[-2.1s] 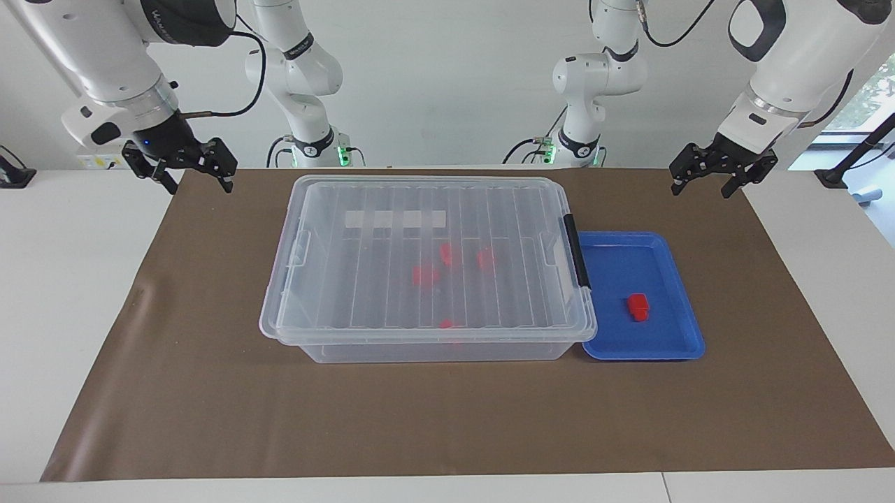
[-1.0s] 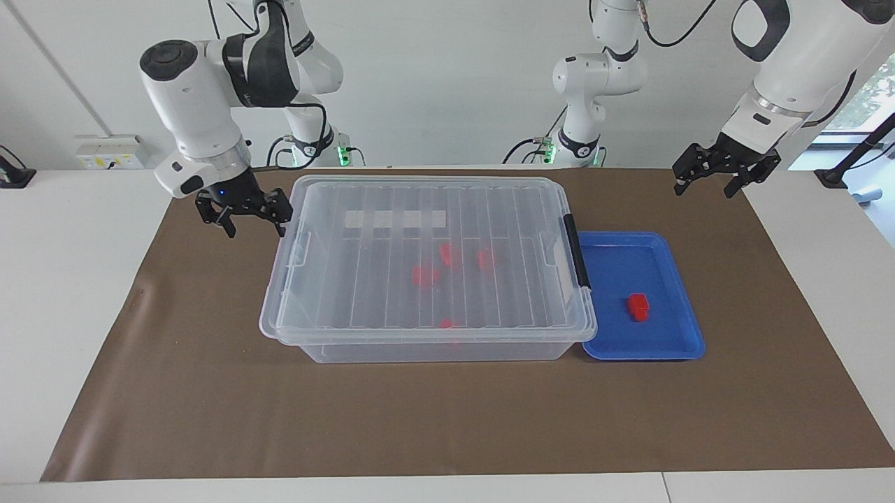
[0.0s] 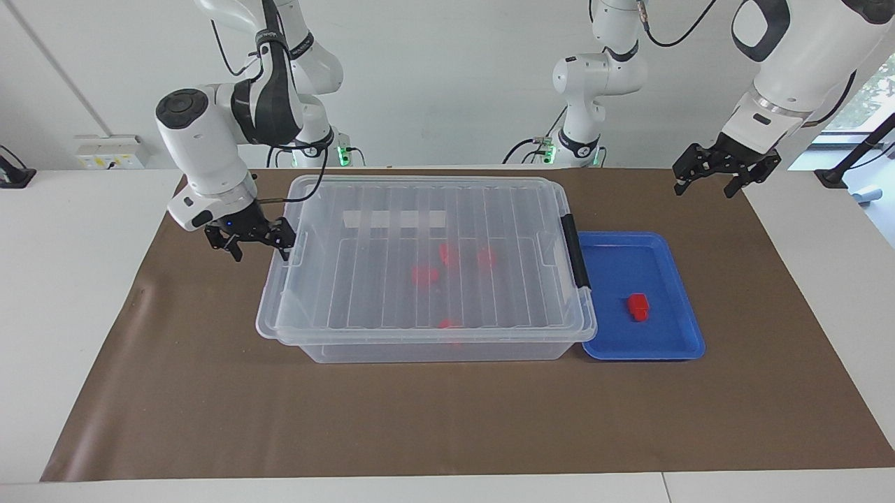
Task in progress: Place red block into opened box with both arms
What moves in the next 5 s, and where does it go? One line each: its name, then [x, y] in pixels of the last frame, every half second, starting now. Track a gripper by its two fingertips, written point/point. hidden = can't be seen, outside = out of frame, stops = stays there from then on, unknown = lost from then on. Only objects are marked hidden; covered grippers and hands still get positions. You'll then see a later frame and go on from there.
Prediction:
clear plastic box lid: [422, 257] [385, 257] [348, 256] [327, 256] [313, 256] stops
red block: [638, 306] [638, 306] [638, 306] [638, 306] [638, 306] [638, 306] [638, 306] [638, 306] [638, 306] [642, 299] [652, 253]
robot's left gripper: [683, 190]/[730, 192] [683, 190]/[730, 192] [683, 190]/[730, 192] [683, 190]/[730, 192] [681, 191]/[727, 192] [650, 229]/[693, 230] [626, 279]/[665, 280] [618, 303]/[655, 304] [626, 307]/[650, 305] [636, 298]/[649, 297] [642, 247]/[657, 246]
robot's right gripper: [242, 258]/[285, 257] [207, 259]/[251, 257] [168, 257]/[214, 253] [144, 254]/[191, 248] [133, 252]/[181, 247] [130, 252]/[178, 246] [142, 232]/[194, 226] [159, 187]/[213, 184] [168, 190]/[221, 187] stops

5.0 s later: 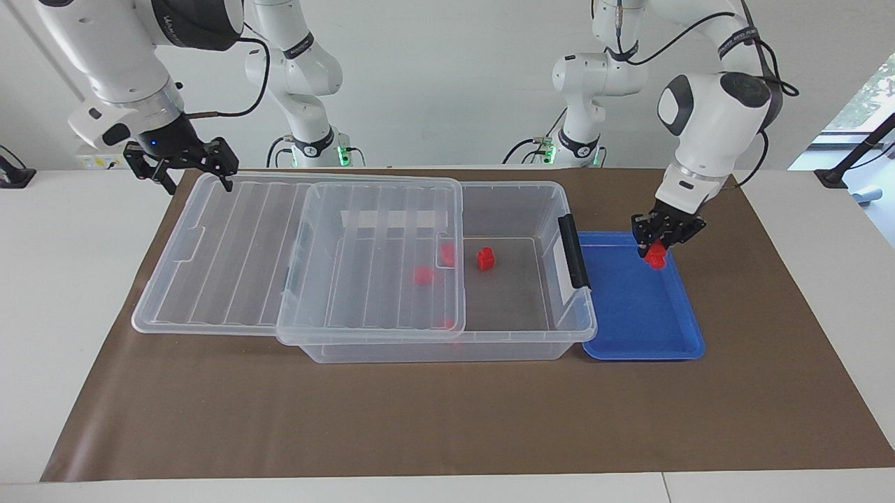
clear plastic box lid: [309, 256] [309, 256] [309, 256] [309, 256] [309, 256] [309, 256] [309, 256] [309, 256] [309, 256] [311, 256] [357, 257]
red block: [656, 254] [606, 234] [543, 261] [526, 292] [516, 304] stops
robot's left gripper: [644, 250]/[659, 250] [569, 235]/[585, 235] [522, 280]/[537, 279] [513, 302]/[526, 301] [502, 303]/[515, 302] [496, 301]/[525, 299] [508, 265]/[548, 261] [545, 247]/[586, 243] [616, 235]/[659, 233] [656, 218]/[700, 215] [672, 198]/[717, 197]
robot's right gripper: [175, 190]/[228, 187] [174, 190]/[227, 187] [173, 190]/[226, 187] [173, 190]/[226, 187] [173, 190]/[226, 188] [173, 190]/[226, 188] [157, 200]/[185, 198] [136, 225]/[136, 225] [162, 246]/[163, 246] [174, 249]/[174, 249] [210, 253]/[210, 253]

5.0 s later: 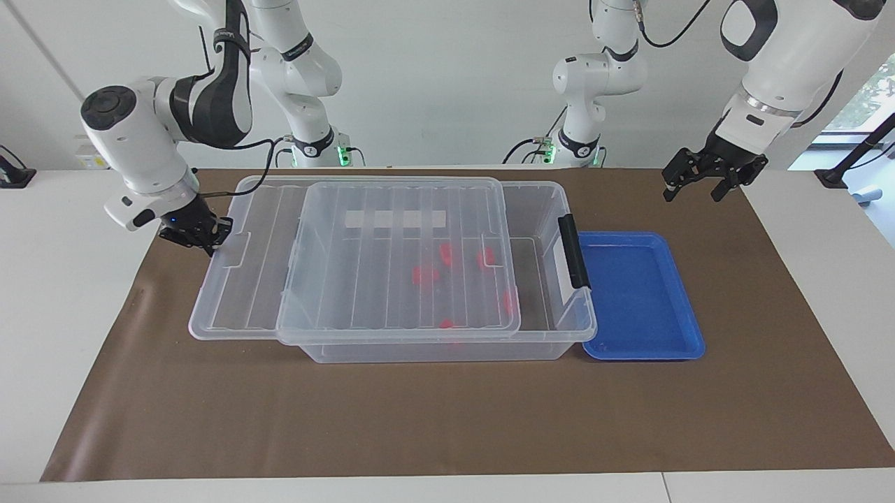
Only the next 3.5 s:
clear plastic box lid: [361, 257] [391, 257] [413, 257] [419, 257] [426, 257] stops
robot's right gripper: [212, 253]/[212, 253] [243, 255]/[243, 255] [264, 254]/[264, 254] [271, 253]/[271, 253] [277, 252]/[277, 252] [273, 246]/[273, 246] [215, 197]/[248, 200] [176, 174]/[225, 179]

